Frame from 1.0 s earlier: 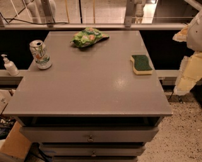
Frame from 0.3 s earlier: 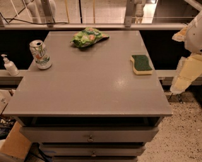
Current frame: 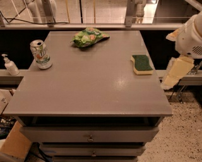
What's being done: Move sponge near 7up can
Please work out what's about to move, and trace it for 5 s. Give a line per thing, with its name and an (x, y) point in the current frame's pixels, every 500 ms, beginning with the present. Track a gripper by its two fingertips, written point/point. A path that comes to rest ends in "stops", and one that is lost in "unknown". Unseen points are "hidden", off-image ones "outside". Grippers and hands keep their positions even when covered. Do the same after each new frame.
green and yellow sponge: (141, 65) (141, 65) (141, 65) (141, 64) (141, 64) (141, 60) (134, 55) (112, 52) (94, 50) (77, 55) (60, 59)
robot gripper: (165, 87)/(167, 37) (150, 80)/(157, 38) (142, 77)/(150, 40) (137, 75)/(146, 43) (136, 75)/(144, 50) (135, 66)/(140, 52) (128, 58)/(131, 49) (107, 54)/(110, 45) (87, 52)/(92, 41) (72, 57)/(74, 47) (57, 61)/(57, 53)

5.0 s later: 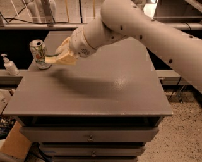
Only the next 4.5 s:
green and yellow sponge: (60, 59) (56, 62) (56, 63) (57, 64) (57, 65) (58, 64) (58, 63) stops
7up can: (41, 55) (40, 54) (39, 52) (39, 52) (39, 52) (38, 51) (38, 49) stops
robot gripper: (57, 61)/(57, 53) (53, 64)/(52, 57) (54, 67)/(53, 60) (55, 70)/(54, 63) (56, 73)/(54, 65) (59, 76)/(57, 58) (62, 80)/(59, 51) (70, 77)/(68, 43) (86, 60)/(87, 31) (98, 54)/(103, 27)

